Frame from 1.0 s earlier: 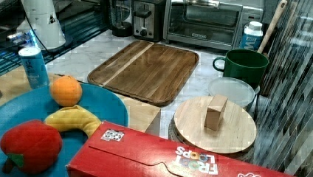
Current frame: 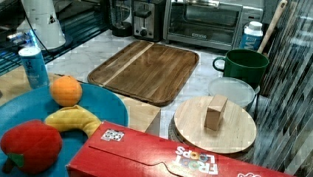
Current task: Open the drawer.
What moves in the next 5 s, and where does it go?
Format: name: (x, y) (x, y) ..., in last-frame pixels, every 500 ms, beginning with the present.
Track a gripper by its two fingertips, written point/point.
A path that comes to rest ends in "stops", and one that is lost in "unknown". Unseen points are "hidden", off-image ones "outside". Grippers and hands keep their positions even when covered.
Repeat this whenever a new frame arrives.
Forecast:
black robot gripper: outside outside outside (115, 35)/(134, 30) (98, 48)/(121, 41) (101, 72)/(121, 64) (100, 83)/(120, 75) (96, 91)/(116, 84) (91, 97)/(111, 90) (90, 96)/(115, 87) (96, 92)/(122, 85)

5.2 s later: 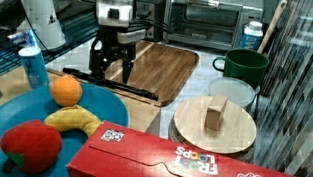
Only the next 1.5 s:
wooden drawer with black handle: (88, 114) (98, 103) (108, 91) (116, 81)
black robot gripper: (98, 91)/(125, 84) (112, 81)/(134, 75) (126, 71)/(144, 66) (137, 63)/(152, 59)

